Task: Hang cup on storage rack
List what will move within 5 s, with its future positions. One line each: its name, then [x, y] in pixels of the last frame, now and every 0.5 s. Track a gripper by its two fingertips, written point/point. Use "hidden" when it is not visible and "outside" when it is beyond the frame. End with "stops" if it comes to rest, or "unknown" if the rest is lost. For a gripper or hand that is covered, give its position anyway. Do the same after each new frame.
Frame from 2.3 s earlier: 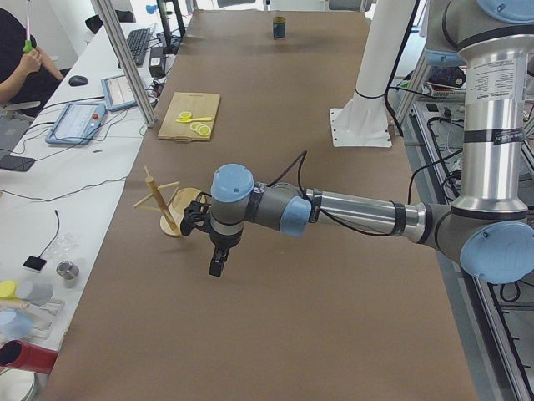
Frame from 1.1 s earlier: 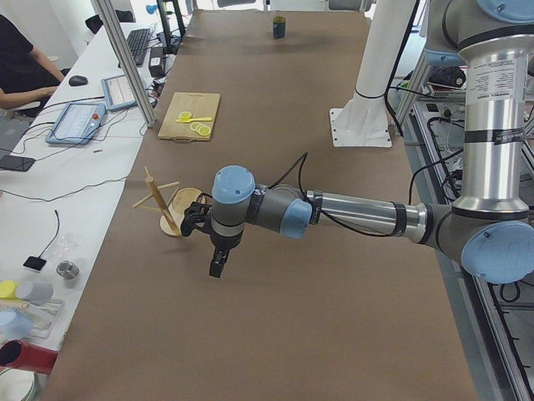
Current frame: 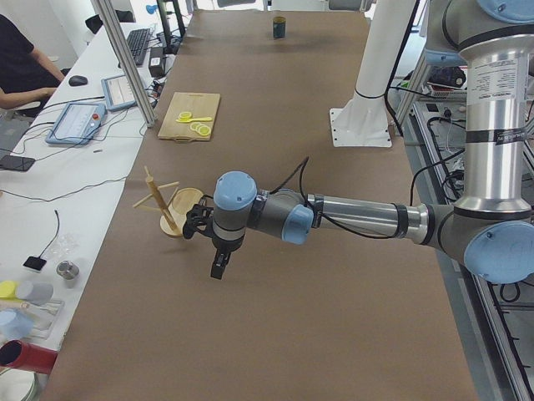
dark blue mug with yellow inside: [279, 28] [279, 28] [279, 28] [279, 28] [279, 28] [279, 28] [279, 28] [277, 27] [275, 26] [268, 22] [243, 15]
robot's right gripper: [271, 7]/[274, 2] [275, 14]/[277, 8] [279, 16]/[281, 10] [280, 18]/[283, 12] [280, 19]/[283, 13] [280, 19]/[283, 13] [281, 20]/[284, 14] [281, 21]/[284, 16] [280, 22]/[281, 21] [271, 18]/[271, 18] [247, 4]/[247, 3]

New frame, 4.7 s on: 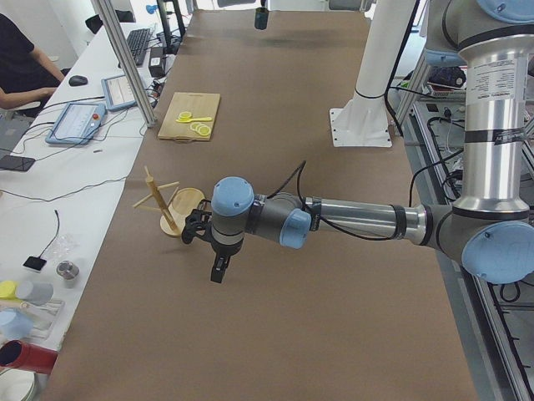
dark blue mug with yellow inside: [261, 18] [235, 14] [229, 33] [237, 68] [244, 96] [249, 107] [253, 116] [253, 119] stops
robot's left gripper: [219, 277]/[229, 250] [218, 276]/[228, 248] [219, 271]/[229, 243] [220, 268]/[230, 240] [221, 269]/[231, 241] [223, 269]/[232, 241] [223, 269]/[232, 241] [220, 265]/[230, 237] [217, 230]/[229, 204] [225, 156]/[239, 135] [230, 130]/[246, 116]
robot's right gripper: [264, 14]/[264, 13] [236, 0]/[236, 0] [217, 25]/[217, 25] [230, 65]/[229, 64] [243, 92]/[243, 92] [248, 105]/[248, 104] [252, 109]/[252, 109] [253, 111]/[248, 105] [243, 94]/[237, 87] [233, 77]/[228, 71] [232, 72]/[228, 67]

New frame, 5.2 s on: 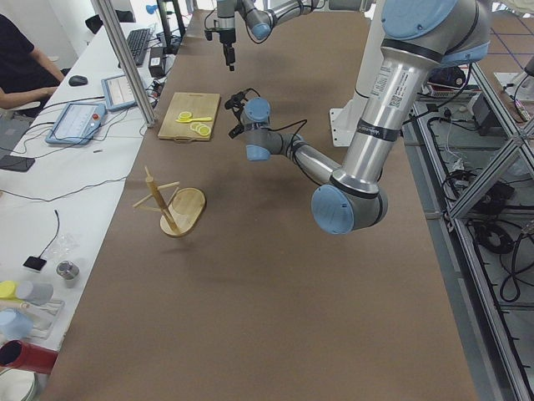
dark blue mug with yellow inside: [253, 120] [253, 120] [253, 120] [253, 120] [250, 117] [244, 111] [225, 91] [203, 80] [180, 76] [171, 100] [162, 124]
robot's left gripper: [235, 134]/[251, 122] [247, 136]/[262, 125] [250, 128]/[266, 118] [249, 129]/[264, 119] [252, 125]/[259, 120] [251, 115]/[254, 113] [232, 98]/[235, 95] [202, 90]/[204, 85] [191, 79]/[191, 74] [183, 115]/[181, 112] [178, 129]/[176, 126]

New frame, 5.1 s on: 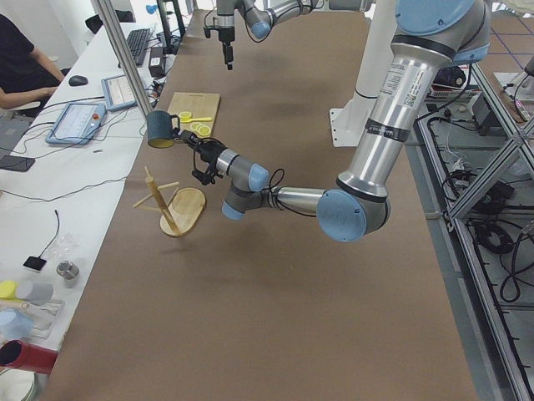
dark blue mug with yellow inside: [160, 129] [157, 137] [154, 144] [151, 152] [150, 159] [150, 167] [149, 175] stops
robot's left gripper: [177, 132]/[175, 129] [174, 140]/[172, 138] [169, 147]/[167, 145] [166, 154]/[163, 151] [167, 161]/[164, 159] [168, 168]/[165, 166] [170, 171]/[166, 168] [177, 176]/[166, 169] [181, 169]/[169, 162] [187, 159]/[175, 152] [195, 150]/[186, 139]

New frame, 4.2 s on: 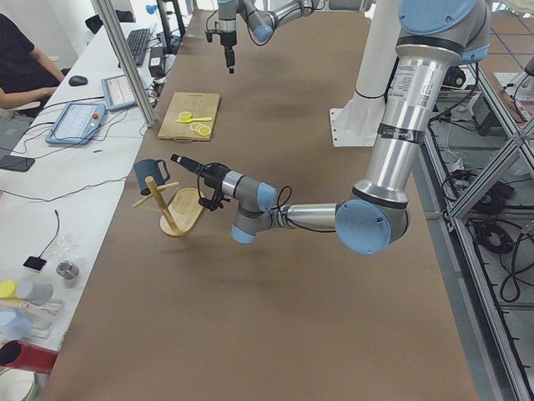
robot's left gripper: [184, 165]/[172, 157] [190, 155]/[179, 147] [201, 147]/[194, 132] [210, 127]/[213, 99] [194, 147]/[203, 114] [177, 177]/[183, 146] [152, 223]/[152, 201] [136, 270]/[145, 252] [154, 294]/[168, 273] [198, 279]/[209, 253] [216, 275]/[222, 246]
robot's right gripper: [232, 74]/[229, 69] [232, 74]/[229, 69] [232, 73]/[230, 67] [231, 70]/[230, 64] [229, 60]/[229, 54] [231, 41]/[233, 35] [243, 24]/[245, 17] [251, 17]/[254, 10] [254, 11]/[257, 4] [258, 10]/[261, 4] [259, 11]/[263, 5]

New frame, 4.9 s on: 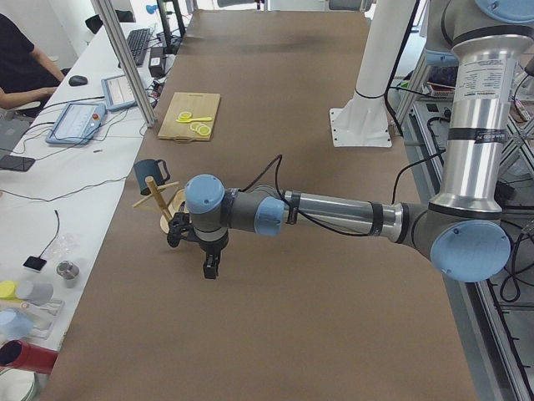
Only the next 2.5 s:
robot's left gripper: [215, 274]/[221, 246] [223, 280]/[226, 249] stops

